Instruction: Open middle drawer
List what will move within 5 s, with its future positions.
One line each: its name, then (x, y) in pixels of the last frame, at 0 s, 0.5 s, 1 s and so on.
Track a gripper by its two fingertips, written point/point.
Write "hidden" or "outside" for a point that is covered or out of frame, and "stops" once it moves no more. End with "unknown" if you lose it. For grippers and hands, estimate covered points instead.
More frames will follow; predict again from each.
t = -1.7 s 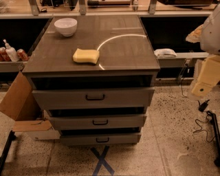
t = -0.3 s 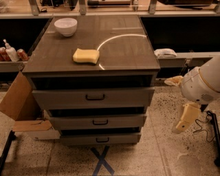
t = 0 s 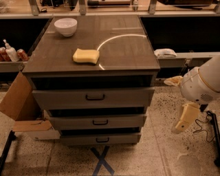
robot gripper: (164, 82)/(174, 132) (158, 97)/(167, 142) (152, 106)/(161, 147) (146, 111)/(154, 150) (140, 116)/(148, 152) (136, 116)/(143, 150) (132, 116)/(139, 149) (128, 114)/(135, 146) (126, 112)/(132, 144) (125, 112)/(129, 140) (123, 116)/(125, 135)

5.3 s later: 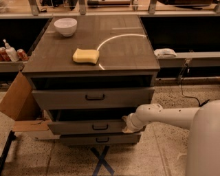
grey drawer with black handle: (98, 124) (98, 127) (98, 128) stops
robot gripper: (122, 118)/(123, 131) (121, 122)/(122, 131) (121, 123)/(122, 131) (121, 123)/(122, 131) (121, 123)/(122, 131) (121, 119)/(124, 140) (121, 113)/(126, 145) (119, 113)/(125, 146) (113, 114)/(121, 146) (112, 119)/(118, 144) (111, 124)/(114, 142)

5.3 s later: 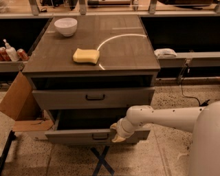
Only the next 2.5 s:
grey drawer with black handle: (98, 130) (97, 132) (97, 134) stops
robot gripper: (110, 127)/(112, 141) (111, 132)/(113, 143) (112, 136)/(113, 146) (112, 136)/(115, 149) (114, 129)/(121, 155) (114, 124)/(125, 158)

